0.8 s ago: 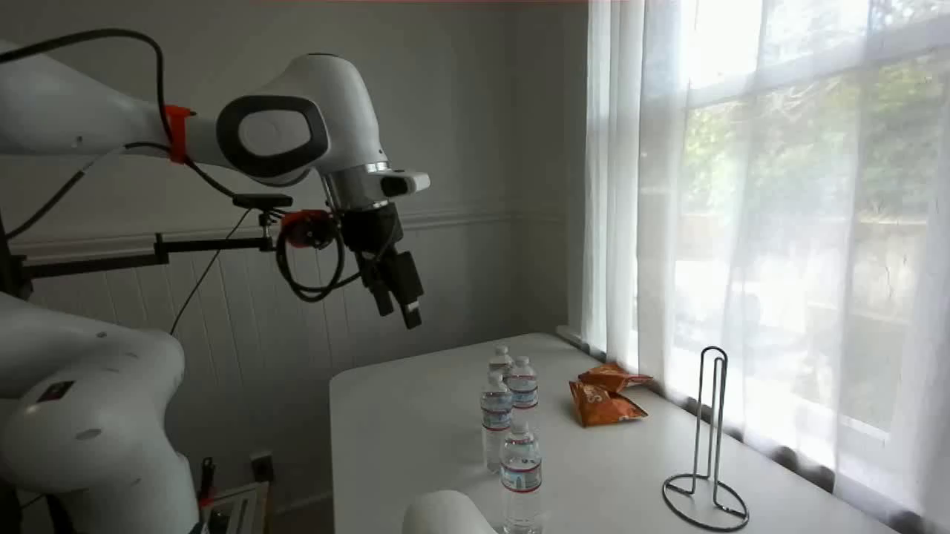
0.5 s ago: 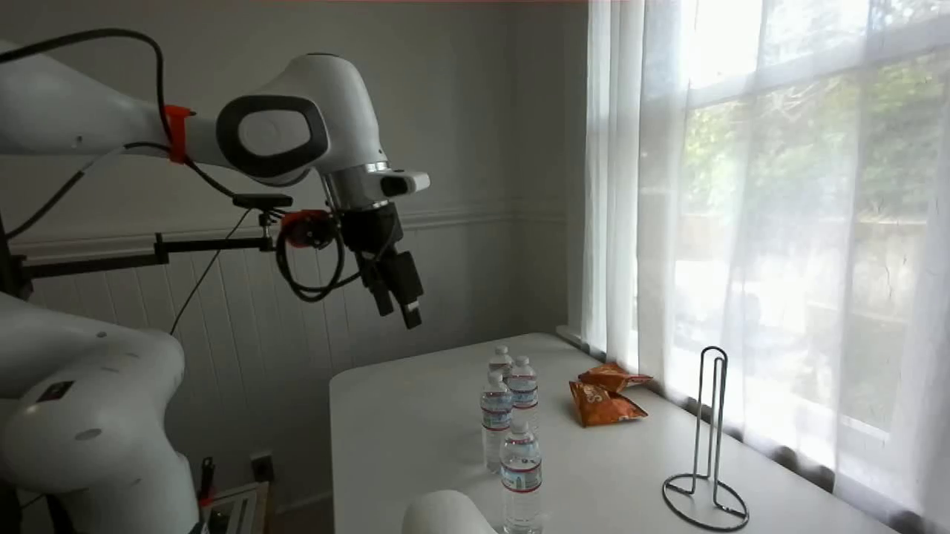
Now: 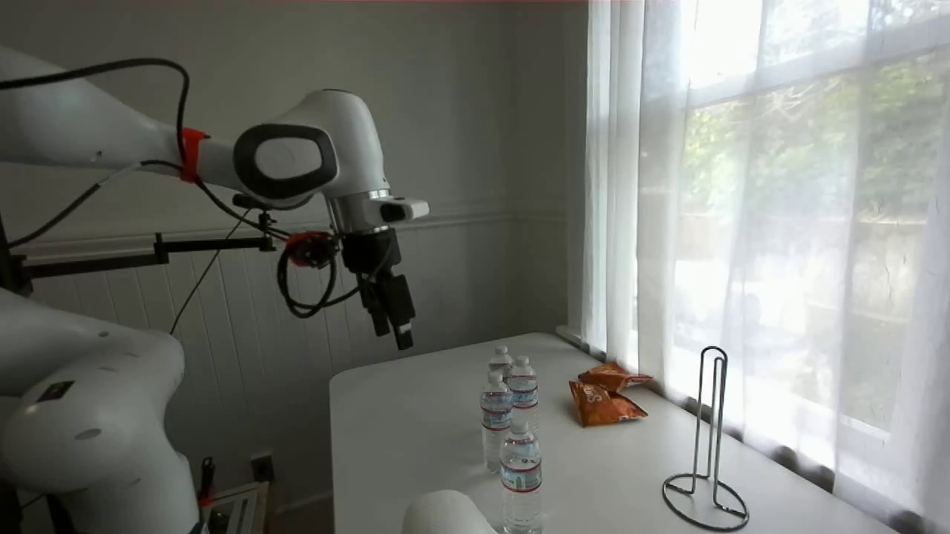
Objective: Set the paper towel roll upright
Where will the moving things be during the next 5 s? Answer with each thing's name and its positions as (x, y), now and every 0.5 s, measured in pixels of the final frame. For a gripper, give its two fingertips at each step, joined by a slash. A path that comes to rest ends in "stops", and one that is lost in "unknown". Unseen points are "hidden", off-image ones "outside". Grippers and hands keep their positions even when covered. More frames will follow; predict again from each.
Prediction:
gripper: (406, 347)/(386, 335) (406, 383)/(388, 377) (420, 411)/(399, 404) (422, 422)/(403, 417) (421, 459)/(407, 460) (431, 485)/(417, 489) (447, 496)/(434, 503) (457, 511)/(442, 520) (457, 524)/(443, 533) (455, 531)/outside (458, 509)/(455, 514)

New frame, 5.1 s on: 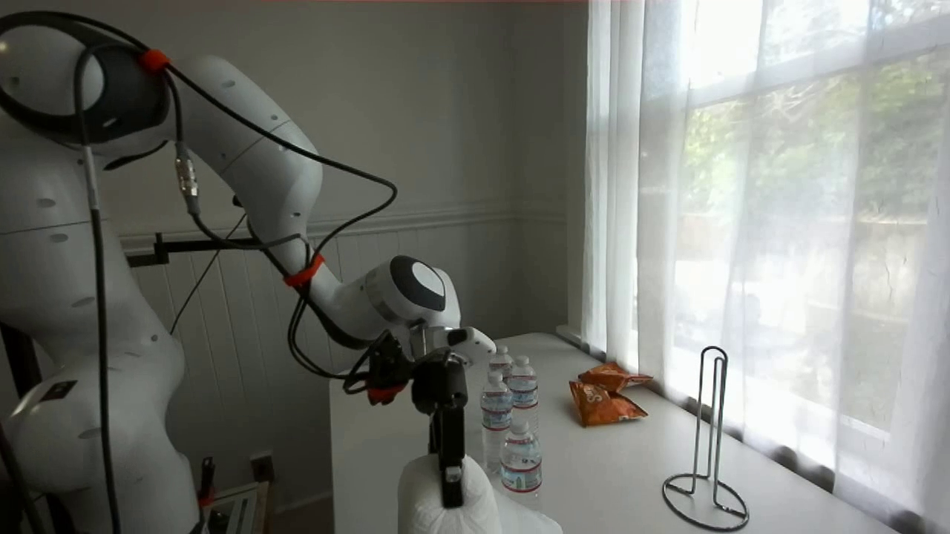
white paper towel roll: (453, 509) (448, 490) (439, 476) (448, 469) (451, 472) (452, 474) (450, 477) stops
gripper: (456, 503)/(453, 508) (442, 474)/(440, 474) (426, 447)/(427, 442) (432, 438)/(433, 428) (428, 455)/(433, 434) (421, 466)/(434, 422) (416, 477)/(435, 427) (413, 477)/(436, 422) (412, 441)/(438, 391) (413, 400)/(441, 358) (388, 359)/(428, 328)

